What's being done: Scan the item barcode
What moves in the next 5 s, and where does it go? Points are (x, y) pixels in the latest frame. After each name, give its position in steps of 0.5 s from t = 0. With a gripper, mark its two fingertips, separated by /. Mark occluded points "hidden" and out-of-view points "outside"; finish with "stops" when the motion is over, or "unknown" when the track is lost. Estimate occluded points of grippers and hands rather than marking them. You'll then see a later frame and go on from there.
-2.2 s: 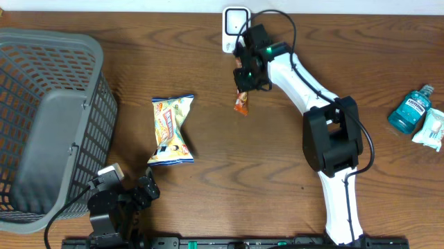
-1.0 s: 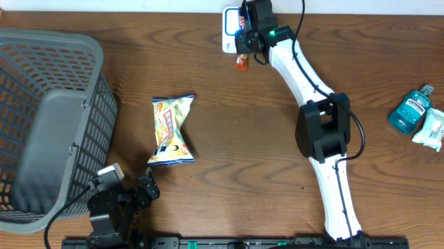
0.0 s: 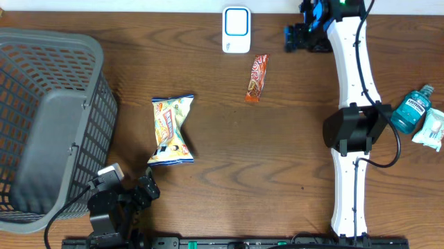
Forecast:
orange-red snack bar: (257, 78) (257, 78) (274, 79) hidden hidden (441, 156) hidden hidden (441, 156) stops
yellow snack bag with blue edges: (171, 130) (171, 130) (171, 130) (171, 130) (171, 130) (171, 130) (171, 130) (171, 130) (171, 130) (183, 130) (197, 129)
robot's right gripper: (282, 47)/(312, 48) (240, 81)/(269, 79) (277, 85)/(277, 85) (388, 78)/(388, 78) outside outside outside (341, 37)/(366, 59) (209, 76)/(243, 78) (153, 132)/(184, 121) (188, 142)/(188, 141)

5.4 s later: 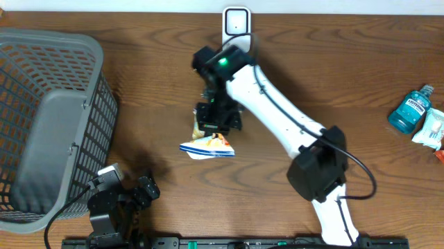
yellow snack bag with blue edges: (210, 129) (215, 121) (221, 111) (228, 102) (218, 129) (219, 129) (219, 129) (220, 128) (227, 129) (229, 136) (224, 145)
robot's right gripper: (209, 144)/(210, 144) (202, 137)/(204, 138) (212, 109)/(213, 110) (227, 111)/(228, 111) (226, 141)/(227, 141) (225, 144)/(235, 118) (199, 129)/(216, 99) (206, 137)/(219, 118) (215, 147)/(234, 122) (226, 138)/(226, 138) (219, 147)/(219, 147)

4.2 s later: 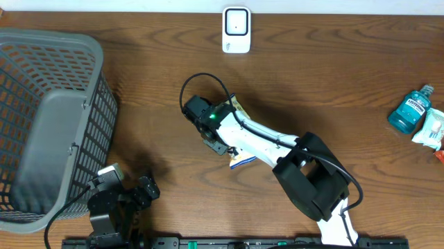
yellow snack bag with blue edges: (232, 131) (227, 140) (219, 146) (228, 134) (228, 134) (225, 138) (231, 136) (232, 129) (222, 137) (208, 149) (201, 152)
robot's right gripper: (223, 142)/(231, 132) (216, 148)/(216, 148) (213, 149)/(213, 149) (221, 138)/(221, 138) (211, 148)/(228, 122) (222, 146)/(236, 126) (222, 153)/(236, 132) (240, 136)/(240, 136) (219, 159)/(219, 159) (206, 169)/(206, 169) (205, 171)/(205, 171)

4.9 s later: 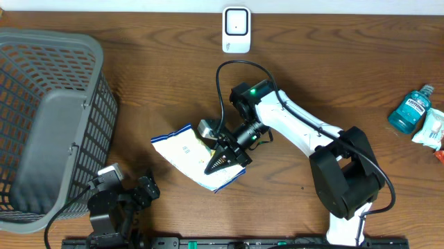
yellow snack bag with blue edges: (198, 158) (216, 129) (236, 78) (253, 40) (267, 32) (279, 31) (291, 30) (371, 48) (401, 80) stops
blue Listerine bottle: (411, 110) (411, 110) (411, 110) (411, 110) (411, 110) (411, 110) (411, 110) (411, 110) (421, 118) stops
robot's right gripper: (205, 171)/(205, 171) (218, 155)/(218, 155) (246, 90)/(246, 90) (262, 50)/(262, 50) (263, 31)/(263, 31) (265, 27)/(265, 27) (293, 37)/(293, 37) (374, 58)/(374, 58) (396, 79)/(423, 82) (378, 15)/(421, 25) (420, 49)/outside

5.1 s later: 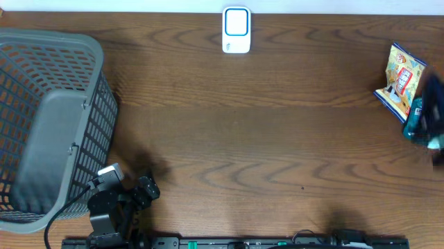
robot's left gripper: (119, 184)/(148, 170) (119, 184)/(148, 170) (119, 184)/(148, 170) (119, 184)/(148, 170) (119, 184)/(148, 170) (119, 184)/(148, 170) (119, 184)/(148, 170) (119, 184)/(148, 170) (118, 184)/(147, 170) (104, 150)/(135, 140) (110, 148)/(145, 142)
robot's right gripper: (429, 74)/outside (421, 216)/outside (387, 168)/outside (359, 138)/(406, 143) (342, 132)/(384, 136) (334, 137)/(372, 141) stops

